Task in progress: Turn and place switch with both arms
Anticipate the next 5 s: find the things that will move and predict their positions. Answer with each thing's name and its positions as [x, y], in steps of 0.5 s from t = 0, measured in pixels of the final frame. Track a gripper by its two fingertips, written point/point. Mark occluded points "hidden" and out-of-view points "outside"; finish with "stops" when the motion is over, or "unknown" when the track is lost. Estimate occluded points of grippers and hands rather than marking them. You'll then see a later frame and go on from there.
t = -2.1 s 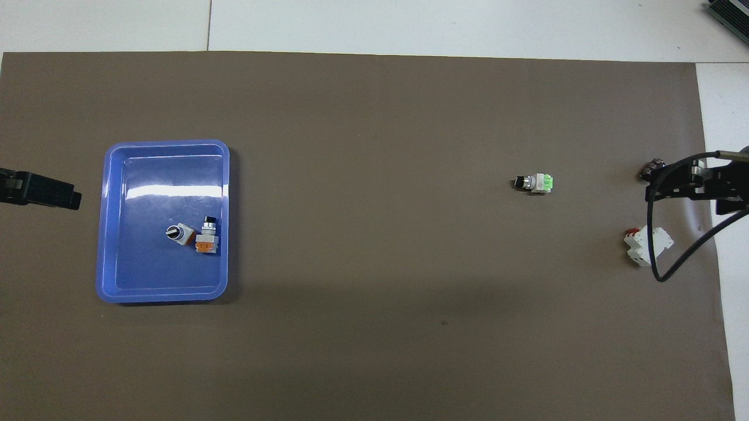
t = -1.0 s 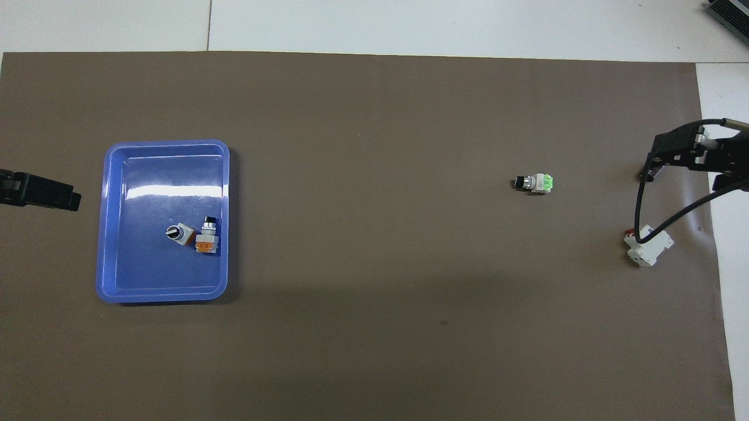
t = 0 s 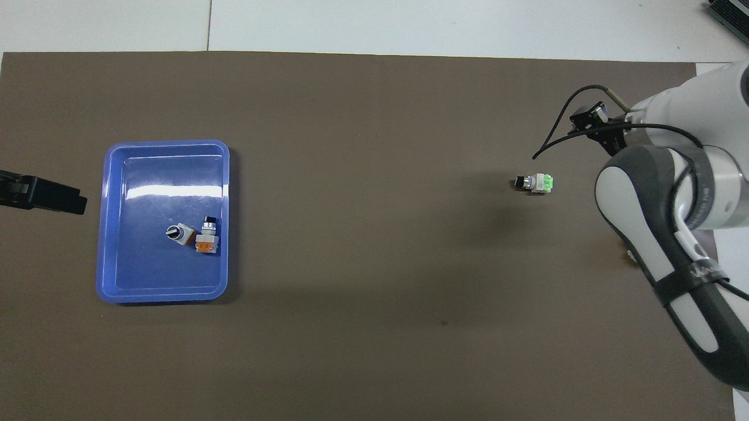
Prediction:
green and white rotary switch: [535, 184] [535, 184] [535, 184] [536, 185] [521, 155] [479, 127] [438, 112] [396, 101] [354, 103] [352, 103] [345, 108]
robot's left gripper: [81, 208]/[14, 198] [87, 215]/[21, 205] [87, 218]/[20, 207] [89, 220]/[23, 210] [92, 222]/[26, 211] [104, 222]/[55, 213] [154, 208]/[118, 200] [213, 162]/[190, 160] [264, 134]/[247, 136] [310, 112]/[293, 113] [312, 111]/[296, 111]
robot's right gripper: [584, 170]/[558, 133] [561, 190]/[551, 150] [539, 201]/[535, 162] [534, 195]/[531, 177] [520, 168]/[517, 147] [464, 142]/[462, 118] [434, 130]/[433, 103] [386, 120]/[386, 89] [349, 122]/[351, 91] [336, 128]/[338, 96] [336, 128]/[337, 96]

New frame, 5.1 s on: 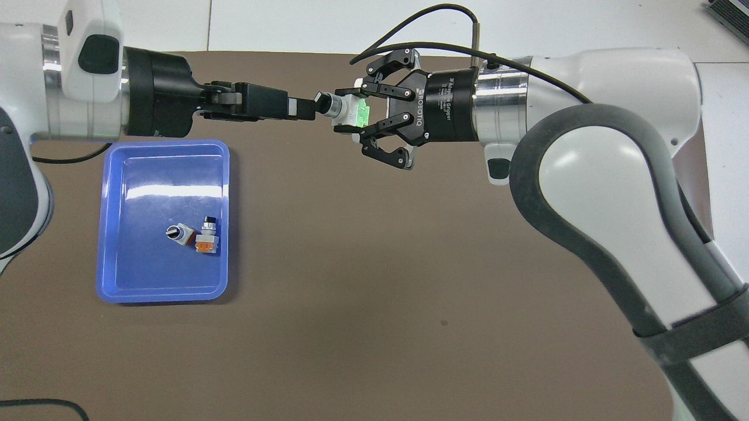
green and white rotary switch: [344, 109] [345, 111] [339, 116] [331, 122] [332, 122] [332, 122] [331, 123] [330, 124] [330, 124] [333, 124] [337, 123]
robot's left gripper: [317, 109]/[301, 109] [328, 106]/[312, 105] [329, 96]/[312, 95] [322, 106]/[306, 105] [310, 114]/[293, 112] [310, 116]/[296, 114] [306, 120]/[302, 119] [305, 119]/[301, 122] [304, 119]/[301, 124] [310, 119]/[308, 126] [313, 116]/[311, 124]
robot's right gripper: [336, 128]/[337, 96] [335, 130]/[336, 98] [327, 138]/[327, 107] [322, 146]/[322, 115] [326, 141]/[326, 110] [326, 142]/[326, 110] [325, 143]/[325, 112] [324, 143]/[324, 112] [324, 143]/[324, 111] [329, 144]/[329, 111] [332, 141]/[332, 109]

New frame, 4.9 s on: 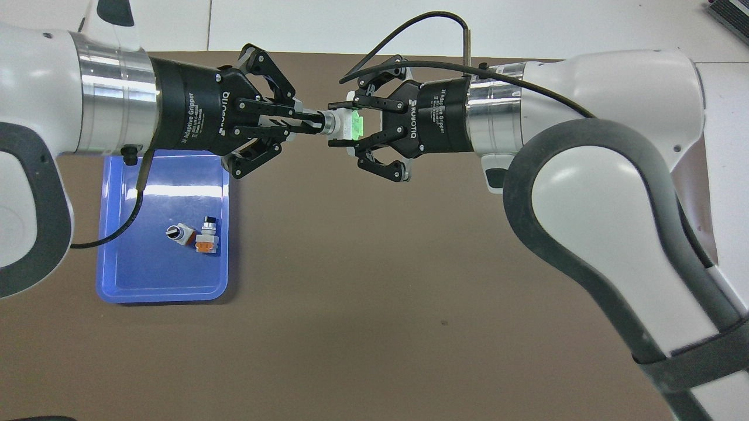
green and white rotary switch: [337, 123] [339, 122] [339, 122] [343, 130] [322, 155] [249, 187] [193, 255] [174, 285] [160, 269] stops
robot's left gripper: [313, 116]/[311, 124] [313, 116]/[312, 124] [313, 116]/[312, 124] [322, 124]/[321, 132] [303, 147]/[300, 154] [226, 171]/[222, 175] [174, 254]/[169, 255] [157, 282]/[152, 282] [149, 258]/[144, 258] [155, 243]/[136, 243] [153, 208]/[107, 209]
robot's right gripper: [332, 141]/[331, 109] [332, 141]/[332, 108] [332, 141]/[332, 108] [337, 149]/[336, 103] [366, 153]/[361, 81] [450, 145]/[421, 87] [558, 163]/[505, 134] [641, 175]/[577, 162] [699, 200]/[633, 189] [709, 198]/[644, 186] [697, 197]/[632, 188]

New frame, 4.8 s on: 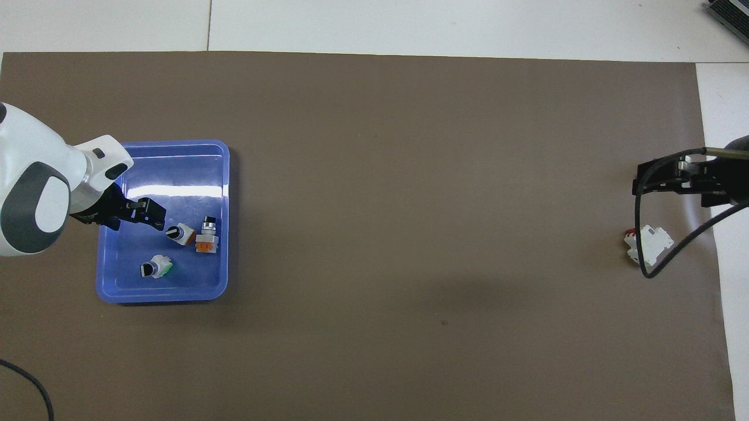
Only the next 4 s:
robot's left gripper: [159, 226]/[119, 226] [142, 188]/[94, 188] [113, 154]/[56, 152] [95, 161]/[30, 155] [107, 168]/[43, 161] [113, 180]/[49, 171] [114, 187]/[51, 178] [106, 193]/[41, 184] [87, 202]/[19, 194]

